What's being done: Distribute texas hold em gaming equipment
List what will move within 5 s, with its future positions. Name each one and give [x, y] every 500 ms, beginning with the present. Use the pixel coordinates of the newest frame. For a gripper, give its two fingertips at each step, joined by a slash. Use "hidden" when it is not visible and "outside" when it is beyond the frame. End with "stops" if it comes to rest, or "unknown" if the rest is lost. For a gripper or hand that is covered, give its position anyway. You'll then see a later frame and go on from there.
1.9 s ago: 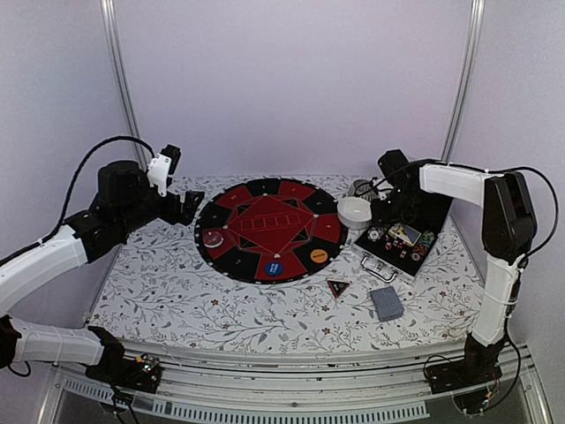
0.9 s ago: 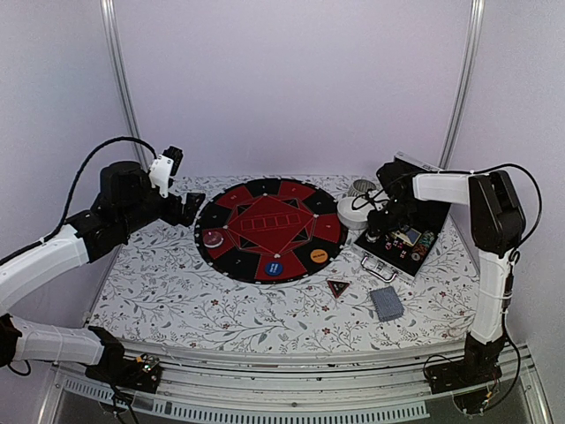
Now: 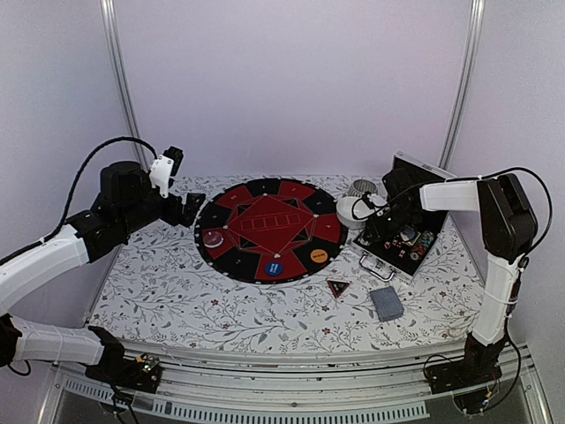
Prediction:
white and black poker chip: [365, 239] [365, 239] [365, 239] [365, 239] [366, 239] [367, 239] hidden hidden hidden [352, 219] [271, 257]
left gripper: [206, 195]/[191, 223] [207, 196]/[192, 224] [208, 197]/[195, 224] [209, 197]/[196, 224] [209, 198]/[197, 224] [209, 198]/[197, 224] [209, 198]/[197, 225] [211, 199]/[200, 225] [212, 200]/[202, 226] [219, 206]/[213, 234] [249, 231]/[258, 272]
right gripper: [364, 237]/[373, 240] [361, 234]/[371, 237] [362, 232]/[371, 236] [360, 234]/[370, 238] [362, 238]/[370, 242] [362, 238]/[371, 242] [361, 236]/[370, 241] [362, 226]/[370, 231] [362, 215]/[370, 221] [347, 214]/[354, 220] [266, 251]/[273, 256]

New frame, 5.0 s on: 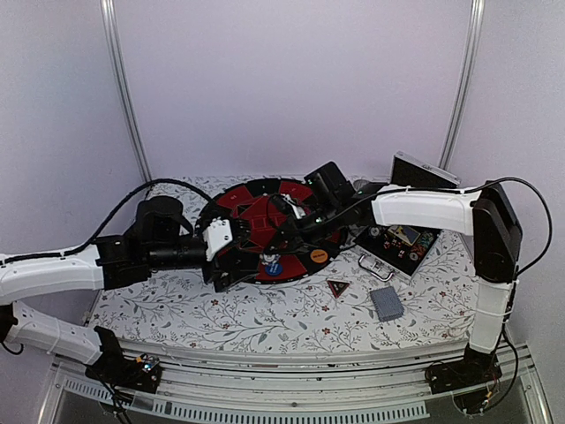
white and black poker chip: [270, 258] [264, 258] [258, 259] [253, 259] [253, 259] [251, 261] hidden hidden hidden [250, 271] [250, 271]
left gripper: [250, 231]/[259, 273] [256, 233]/[259, 271] [262, 235]/[259, 270] [267, 238]/[260, 268] [266, 243]/[261, 267] [261, 251]/[256, 268] [259, 262]/[253, 277] [260, 263]/[254, 278] [260, 258]/[251, 276] [257, 230]/[246, 244] [233, 210]/[223, 227]
right gripper: [265, 252]/[272, 256] [261, 252]/[268, 256] [257, 252]/[263, 257] [253, 252]/[260, 257] [255, 251]/[262, 257] [264, 245]/[278, 255] [292, 233]/[298, 240] [299, 233]/[307, 240] [323, 225]/[334, 235] [375, 221]/[385, 226] [370, 222]/[382, 226]

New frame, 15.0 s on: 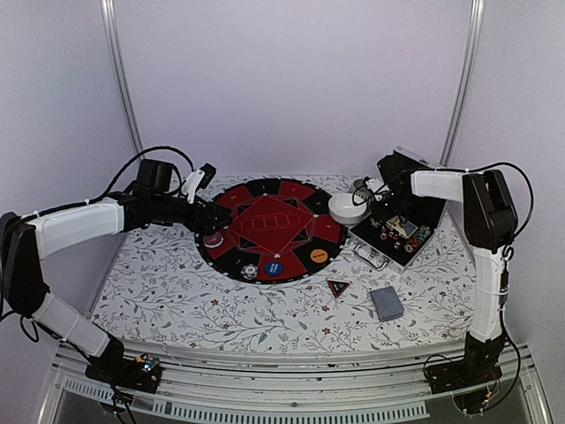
right gripper: [374, 217]/[383, 221] [371, 217]/[380, 221] [372, 218]/[381, 222] [373, 219]/[382, 223] [374, 220]/[383, 223] [371, 221]/[380, 225] [371, 219]/[380, 223] [370, 219]/[380, 223] [371, 219]/[380, 223] [369, 221]/[378, 224] [363, 226]/[372, 230]

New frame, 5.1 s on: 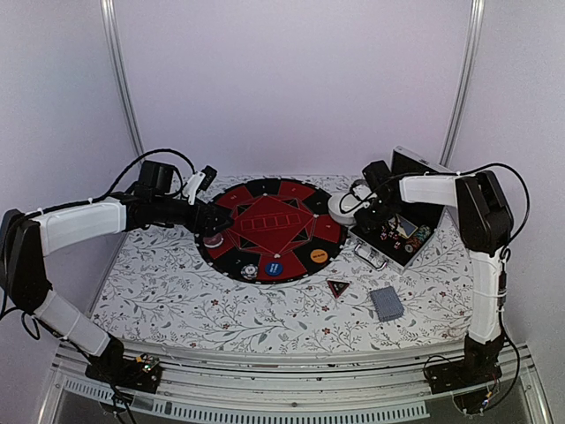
white and black poker chip: hidden hidden hidden [366, 192] [297, 224] [275, 247] [274, 245] [274, 242] [274, 234] [273, 229] [273, 229]
left gripper: [232, 210]/[232, 223] [232, 210]/[232, 223] [232, 210]/[232, 221] [235, 211]/[237, 226] [258, 218]/[262, 261] [275, 226]/[279, 267] [284, 227]/[282, 254] [284, 220]/[278, 256] [280, 204]/[268, 259] [280, 200]/[264, 255] [280, 200]/[264, 255]
right gripper: [361, 228]/[371, 231] [364, 226]/[373, 229] [370, 205]/[378, 211] [364, 190]/[371, 197] [297, 220]/[304, 227] [275, 241]/[282, 247] [275, 238]/[282, 245] [275, 237]/[282, 243] [275, 229]/[281, 236] stops

